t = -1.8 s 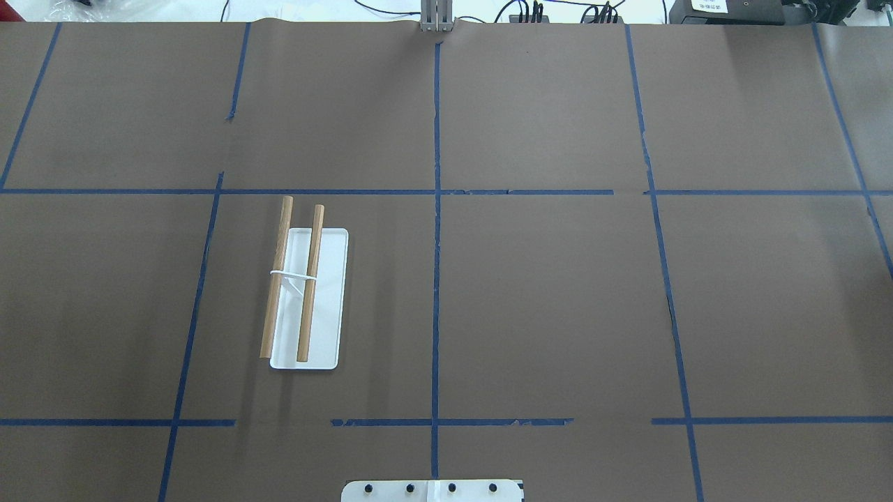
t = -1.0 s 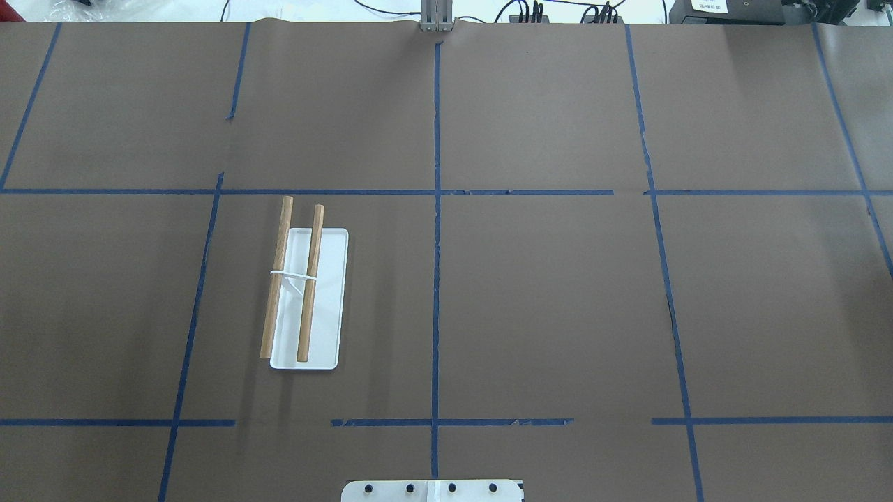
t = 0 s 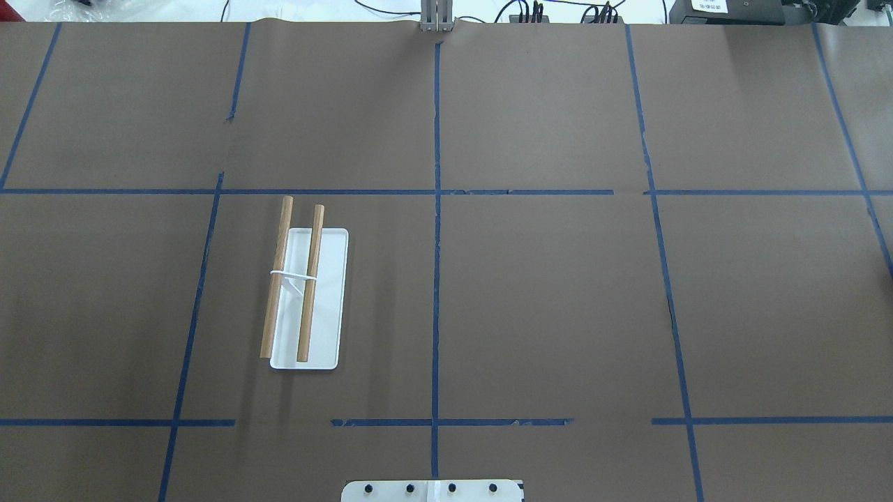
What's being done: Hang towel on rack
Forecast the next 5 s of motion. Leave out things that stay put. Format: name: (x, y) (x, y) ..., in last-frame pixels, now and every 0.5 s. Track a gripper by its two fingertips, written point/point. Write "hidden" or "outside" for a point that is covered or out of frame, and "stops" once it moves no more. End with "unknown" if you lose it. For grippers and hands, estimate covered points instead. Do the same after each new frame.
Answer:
purple towel: hidden hidden hidden (889, 238) (886, 204) (802, 105) (633, 110) (550, 112) (474, 114) (439, 128) (419, 146)
robot's left gripper: outside outside outside outside outside outside outside outside (13, 82)/(54, 73) (132, 103)/(169, 72) (247, 139)/(272, 89)
robot's right gripper: outside outside outside outside outside (829, 81)/(832, 80) (654, 83)/(657, 82) (539, 88)/(542, 88) (476, 85)/(479, 86) (431, 121)/(434, 121) (422, 129)/(426, 130)

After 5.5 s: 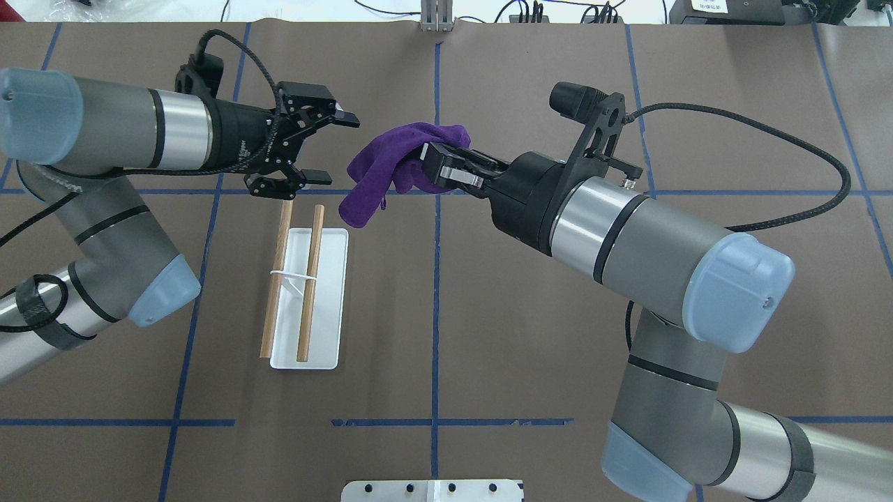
purple towel: (398, 165) (396, 168) (395, 170) (399, 171) (397, 194) (394, 216) (379, 211) (358, 158) (367, 151) (345, 216) (321, 269)
robot's left gripper: (329, 174)/(355, 122) (363, 188)/(394, 138) (370, 187)/(396, 145) (384, 171)/(386, 169) (384, 171)/(385, 170) (384, 170)/(384, 168) (379, 155)/(380, 153) (357, 98)/(358, 97) (368, 102)/(369, 100) (339, 154)/(341, 153) (294, 208)/(296, 207)
robot's right gripper: (415, 139)/(418, 140) (412, 144)/(415, 145) (410, 147)/(414, 147) (411, 148)/(414, 148) (414, 152)/(419, 152) (403, 168)/(453, 170) (469, 192)/(516, 189) (595, 111)/(642, 116) (702, 99)/(756, 101) (804, 147)/(860, 138) outside

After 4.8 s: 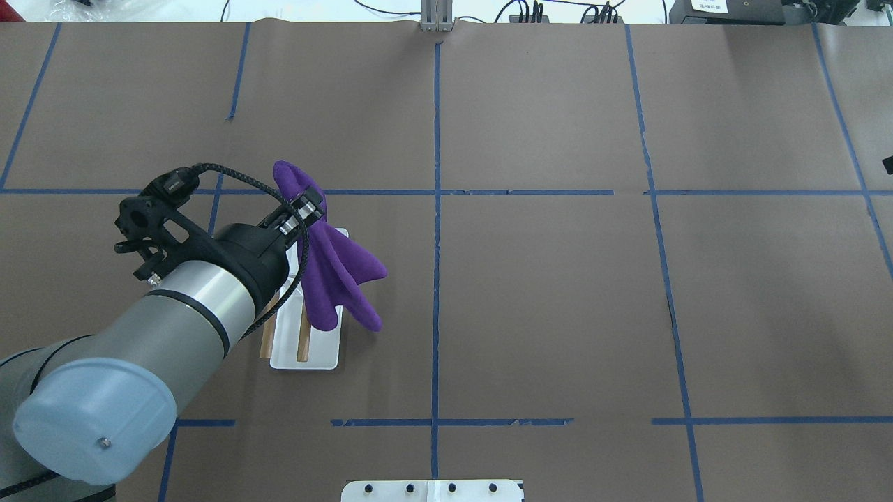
purple towel: (331, 259) (302, 281) (276, 280) (298, 287) (307, 290) stops
robot's left gripper: (313, 192)/(315, 191) (251, 224)/(252, 223) (181, 233)/(183, 232) (168, 245)/(186, 238) (145, 269)/(200, 250) (119, 248)/(182, 236) (73, 212)/(140, 216) (48, 222)/(110, 232) outside/(30, 204) outside outside
robot's right gripper: (888, 167)/outside outside outside outside outside outside outside outside outside outside outside

